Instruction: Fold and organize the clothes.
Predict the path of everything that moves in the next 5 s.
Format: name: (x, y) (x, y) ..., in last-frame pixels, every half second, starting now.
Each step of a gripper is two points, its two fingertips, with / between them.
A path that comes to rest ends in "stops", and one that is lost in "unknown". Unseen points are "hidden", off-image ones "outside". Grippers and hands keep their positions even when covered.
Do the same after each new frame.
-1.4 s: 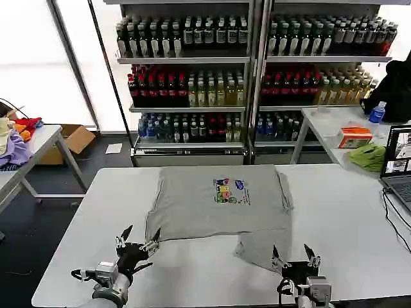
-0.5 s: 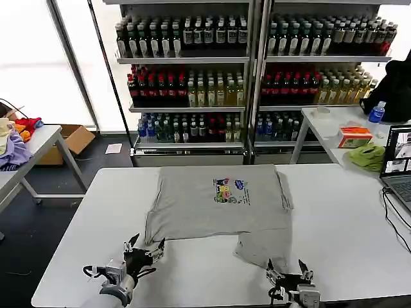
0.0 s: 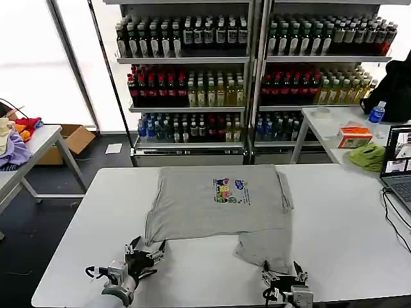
gray printed polo shirt: (222, 205) (222, 204) (223, 204) (223, 203) (222, 198) (221, 193) (221, 189) stops
robot's left gripper: (143, 235)/(164, 239) (154, 236)/(154, 236) (157, 239)/(157, 239) (161, 234)/(161, 234) (155, 214)/(155, 214) (158, 198)/(158, 198) (166, 188)/(166, 188) (156, 186)/(174, 187) (155, 184)/(173, 184) (153, 188)/(171, 188) (150, 191)/(169, 191)
robot's right gripper: (266, 260)/(290, 260) (275, 262)/(275, 262) (276, 262)/(276, 262) (275, 246)/(275, 246) (280, 214)/(280, 214) (276, 189)/(276, 189) (271, 175)/(271, 175) (255, 176)/(274, 174) (248, 173)/(267, 175) (252, 165)/(270, 170) (273, 178)/(293, 181)

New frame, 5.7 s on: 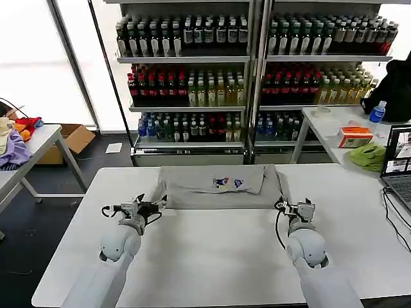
gray printed polo shirt: (221, 187) (221, 188) (221, 190) (223, 200) (224, 209) (226, 221) (227, 235) stops
robot's left gripper: (147, 193)/(166, 194) (154, 199)/(155, 199) (156, 205)/(156, 205) (153, 208)/(153, 208) (151, 217)/(151, 217) (149, 243)/(149, 243) (132, 261)/(156, 262) (134, 253)/(159, 254) (136, 220)/(161, 225) (150, 193)/(170, 199) (154, 183)/(171, 187)
robot's right gripper: (283, 197)/(304, 198) (288, 206)/(288, 206) (287, 212)/(287, 212) (289, 214)/(289, 214) (296, 224)/(296, 224) (306, 250)/(306, 250) (301, 265)/(328, 267) (306, 253)/(335, 256) (309, 209)/(337, 210) (289, 177)/(311, 175) (272, 166)/(291, 164)

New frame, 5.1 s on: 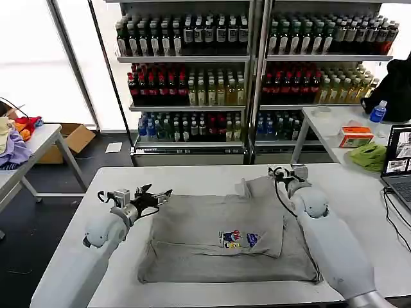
gray printed polo shirt: (228, 237) (228, 237) (228, 237) (228, 237) (228, 237) (228, 237) (228, 237) (228, 240) (229, 248) (229, 253) (229, 253)
robot's left gripper: (154, 184)/(171, 188) (154, 186)/(170, 189) (154, 190)/(168, 193) (164, 197)/(164, 197) (168, 201)/(168, 201) (167, 195)/(167, 195) (163, 190)/(163, 190) (160, 197)/(160, 197) (159, 214)/(159, 214) (161, 232)/(161, 232) (150, 234)/(170, 241)
robot's right gripper: (269, 166)/(288, 163) (260, 171)/(278, 168) (259, 176)/(276, 174) (267, 182)/(267, 182) (268, 189)/(268, 189) (267, 184)/(267, 184) (271, 170)/(271, 170) (281, 182)/(281, 182) (302, 214)/(302, 214) (307, 233)/(307, 233) (291, 240)/(315, 242)

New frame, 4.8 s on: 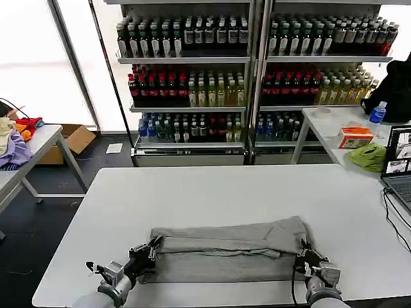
gray printed polo shirt: (229, 253) (229, 253) (229, 253) (229, 253) (230, 253) (214, 252) (162, 248) (126, 244) (143, 245) (151, 246) (155, 246)
robot's left gripper: (152, 233)/(171, 240) (150, 232)/(170, 239) (143, 229)/(164, 233) (146, 239)/(166, 241) (157, 246)/(157, 246) (155, 245)/(155, 245) (83, 229)/(83, 229) (57, 214)/(57, 214) (116, 227)/(116, 227) (150, 228)/(150, 228) (173, 231)/(173, 231)
robot's right gripper: (303, 239)/(303, 239) (297, 239)/(321, 241) (310, 216)/(338, 219) (312, 211)/(341, 214) (312, 210)/(341, 213) (312, 208)/(341, 211) (304, 204)/(332, 207) (307, 205)/(335, 208) (315, 212)/(344, 216) (317, 218)/(347, 223) (319, 221)/(349, 226)

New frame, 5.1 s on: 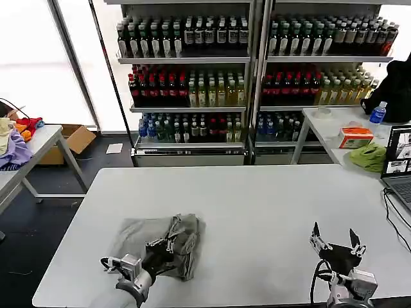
gray printed polo shirt: (156, 246) (159, 246) (161, 246) (161, 246) (161, 246) (161, 246) (161, 246) (161, 246) (161, 246) (121, 237) (81, 226)
robot's left gripper: (176, 230)/(176, 230) (186, 230)/(188, 231) (189, 229)/(209, 234) (177, 214)/(197, 213) (122, 219)/(143, 216) (115, 231)/(136, 228) (117, 236)/(137, 233) (132, 238)/(132, 238) (133, 238)/(133, 238) (108, 227)/(108, 227) (40, 203)/(40, 203)
robot's right gripper: (319, 222)/(348, 227) (317, 225)/(347, 230) (316, 224)/(345, 229) (305, 220)/(332, 223) (293, 214)/(320, 216) (292, 215)/(318, 217) (294, 217)/(321, 220) (294, 219)/(321, 221) (294, 218)/(320, 220) (292, 217)/(318, 219) (288, 216)/(315, 218)

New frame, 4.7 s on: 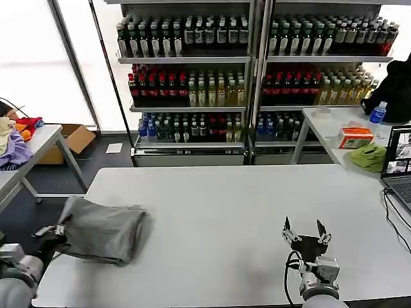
gray printed polo shirt: (101, 232) (67, 222) (107, 214) (142, 224) (172, 232) (177, 235) (177, 235) (177, 235) (178, 235) (185, 234) (208, 227)
robot's left gripper: (79, 219)/(79, 219) (37, 200)/(37, 200) (105, 199)/(105, 199) (174, 213)/(174, 213) (190, 208)/(211, 214) (183, 202)/(204, 204) (139, 199)/(162, 199) (116, 203)/(139, 201) (110, 206)/(134, 203) (107, 204)/(131, 201) (105, 203)/(129, 200)
robot's right gripper: (290, 216)/(316, 218) (290, 218)/(316, 220) (298, 223)/(325, 227) (298, 227)/(325, 230) (289, 224)/(314, 227) (266, 221)/(289, 224) (234, 216)/(254, 219) (216, 225)/(233, 227) (213, 228)/(216, 228) (217, 227)/(217, 227) (238, 215)/(238, 215)

